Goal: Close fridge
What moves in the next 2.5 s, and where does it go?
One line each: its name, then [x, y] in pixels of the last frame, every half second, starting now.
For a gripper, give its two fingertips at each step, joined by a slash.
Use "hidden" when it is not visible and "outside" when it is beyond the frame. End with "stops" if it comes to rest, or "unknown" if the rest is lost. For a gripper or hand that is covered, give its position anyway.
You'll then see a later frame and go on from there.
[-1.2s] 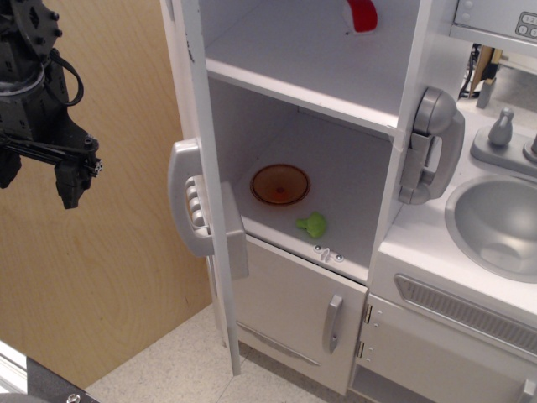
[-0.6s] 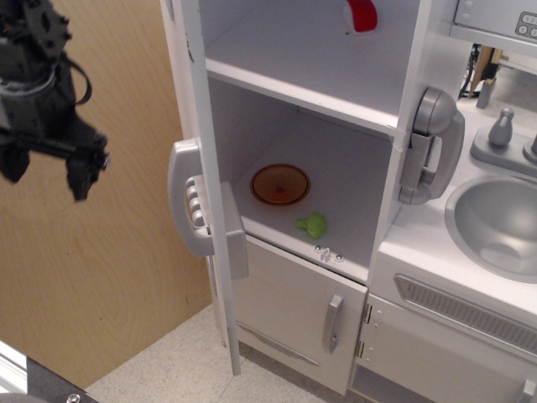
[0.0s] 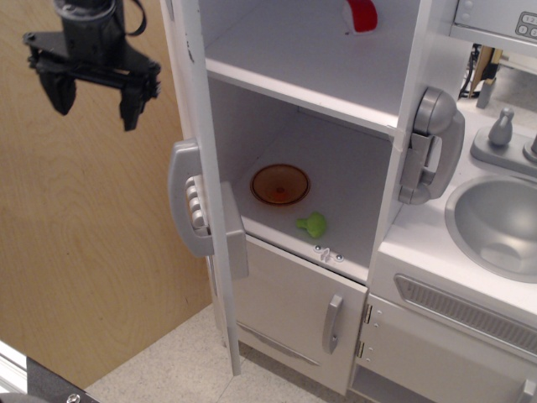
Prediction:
white fridge door with gray handle: [206, 164] [228, 162] [251, 154] [275, 146] [286, 138] [291, 132]
black robot gripper: [64, 114]/[129, 130] [105, 108]/[169, 123] [132, 92]/[195, 104] [159, 75]/[221, 84] [172, 67]/[234, 73] [179, 62]/[240, 67]

